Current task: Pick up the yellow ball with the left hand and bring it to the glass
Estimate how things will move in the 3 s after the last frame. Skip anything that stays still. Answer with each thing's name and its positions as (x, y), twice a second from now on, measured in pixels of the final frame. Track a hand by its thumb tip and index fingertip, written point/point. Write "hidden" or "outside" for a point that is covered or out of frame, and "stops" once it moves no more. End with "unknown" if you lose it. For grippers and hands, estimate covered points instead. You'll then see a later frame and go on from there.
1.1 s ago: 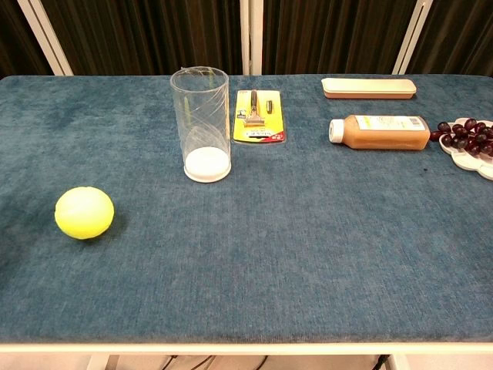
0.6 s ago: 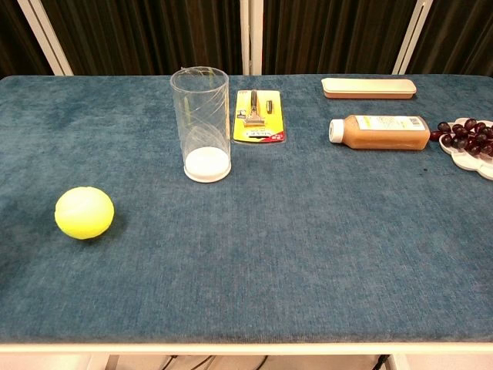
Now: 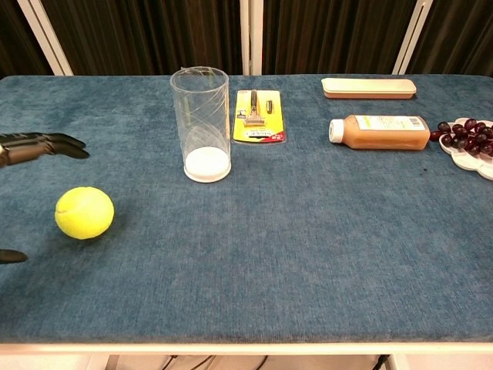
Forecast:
yellow tennis ball: (84, 213) (84, 213) (80, 217) (81, 168) (111, 68) (167, 46) (182, 56)
left robot hand: (26, 257)/(88, 156) (55, 266)/(110, 180) (82, 244)/(108, 200) (88, 196)/(107, 149) (121, 98)/(138, 45) (177, 73)/(193, 24) (192, 82)/(206, 35)

